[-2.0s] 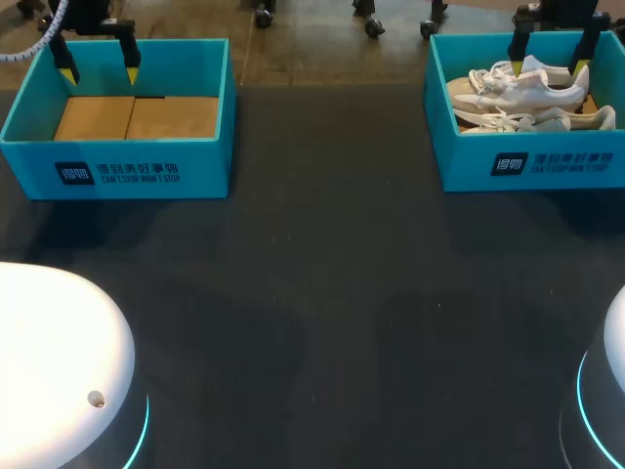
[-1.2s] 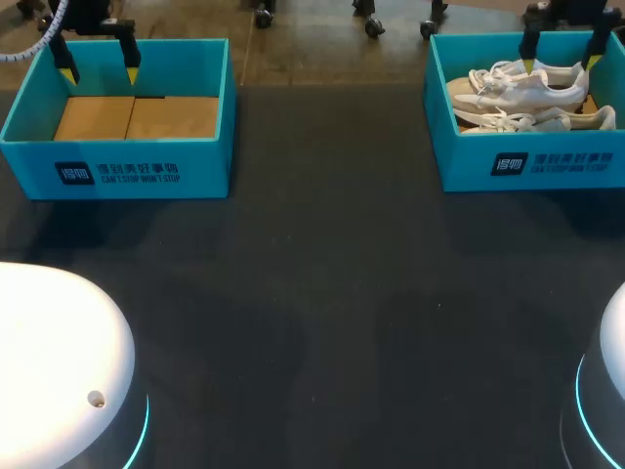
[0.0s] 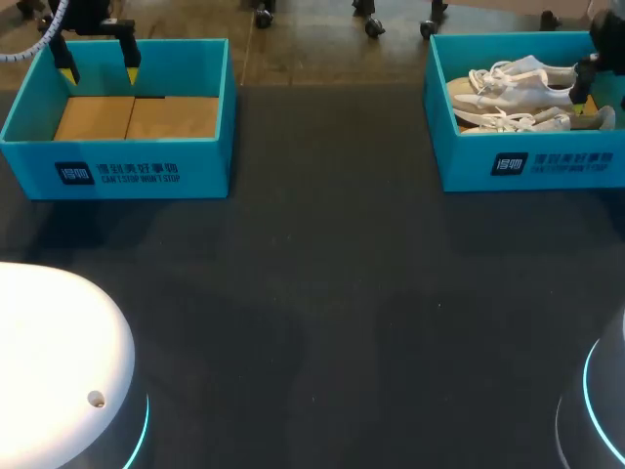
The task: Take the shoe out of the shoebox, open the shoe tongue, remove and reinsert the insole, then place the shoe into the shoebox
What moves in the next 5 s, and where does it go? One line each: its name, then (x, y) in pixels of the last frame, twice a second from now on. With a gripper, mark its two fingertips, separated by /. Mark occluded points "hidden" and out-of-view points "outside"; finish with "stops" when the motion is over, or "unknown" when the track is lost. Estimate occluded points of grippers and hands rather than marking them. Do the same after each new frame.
white sneaker: (535, 132) (535, 132) (535, 132) (535, 132) (535, 132) (540, 121) (545, 101) (547, 71) (547, 38) (520, 32) (486, 55)
robot's right gripper: (578, 115)/(621, 110) (585, 120)/(623, 116) (587, 127)/outside (589, 137)/outside (592, 145)/(617, 145) (607, 138)/(614, 138) (618, 112)/outside outside outside (593, 43)/(602, 42) (585, 53)/(595, 52)

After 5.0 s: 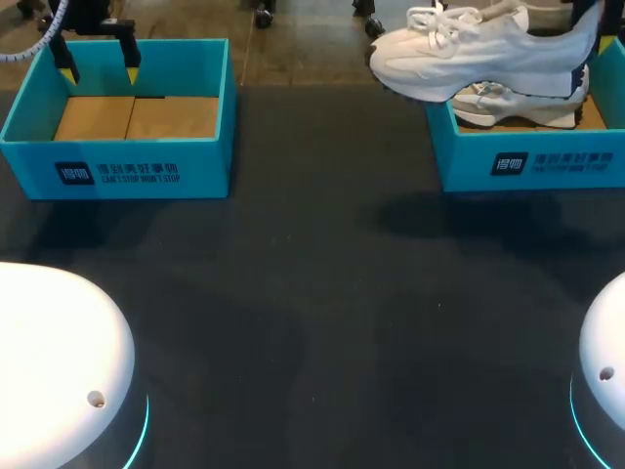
white sneaker: (486, 55) (447, 93) (378, 183) (359, 212) (322, 280) (315, 306) (307, 316) stops
robot's right gripper: (585, 53)/(595, 52) (547, 99)/(557, 99) (479, 183)/(488, 183) (469, 194)/(478, 194) (419, 282)/(428, 282) (410, 308)/(418, 308) (400, 316)/(408, 316) (397, 322)/(405, 323) (375, 307)/(418, 311) (379, 267)/(437, 260) (397, 281)/(446, 257)

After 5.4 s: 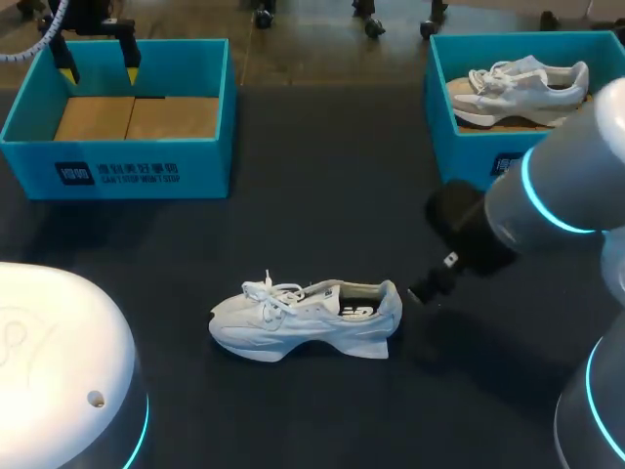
robot's right gripper: (415, 295)/(450, 262) (450, 308)/(457, 268) (465, 315)/(460, 270) (472, 332)/(469, 288) (450, 334)/(446, 290) (437, 338)/(435, 293) (402, 337)/(400, 293) (386, 340)/(382, 297) (377, 343)/(374, 299) (368, 345)/(366, 301) (363, 344)/(360, 300)

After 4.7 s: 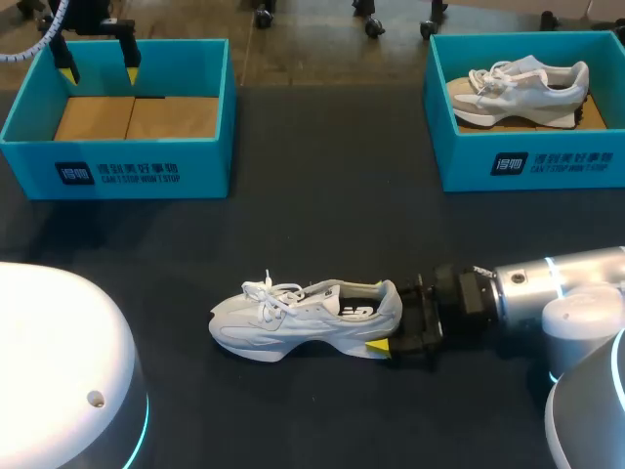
robot's left gripper: (80, 81)/(131, 81) (80, 81)/(131, 81) (80, 81)/(131, 81) (88, 88)/(141, 84) (99, 118)/(156, 110) (106, 139)/(164, 133) (156, 186)/(216, 184) (169, 190)/(229, 187) (214, 224)/(273, 227) (263, 244)/(321, 250) (281, 263)/(338, 269)

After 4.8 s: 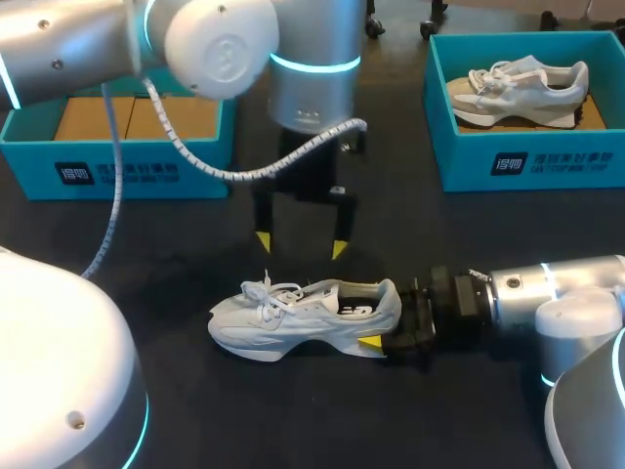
robot's left gripper: (273, 247)/(331, 253) (288, 275)/(343, 283) (292, 289)/(346, 300) (286, 298)/(339, 309) (283, 296)/(334, 306) (273, 297)/(325, 306) (280, 297)/(322, 304) (284, 294)/(308, 298) (289, 290)/(291, 290) (257, 290)/(260, 290) (235, 303)/(238, 302)

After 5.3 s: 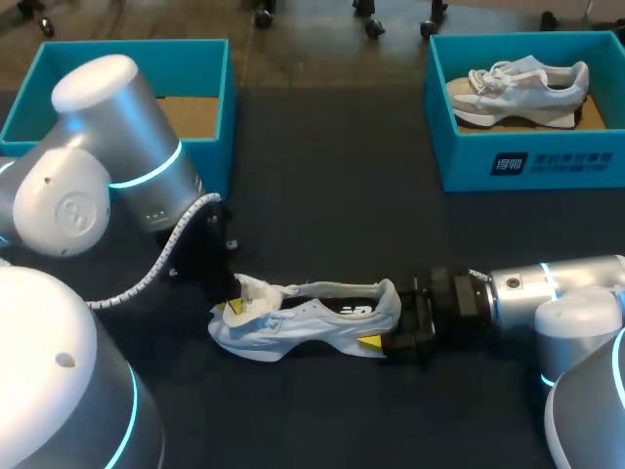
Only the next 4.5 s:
robot's left gripper: (235, 310)/(238, 309) (227, 316)/(241, 312) (215, 292)/(248, 284) (229, 254)/(261, 254) (274, 229)/(275, 229) (299, 229)/(300, 230) (312, 248)/(312, 249) (316, 259)/(316, 260) (330, 277)/(330, 277) (330, 283)/(329, 284)

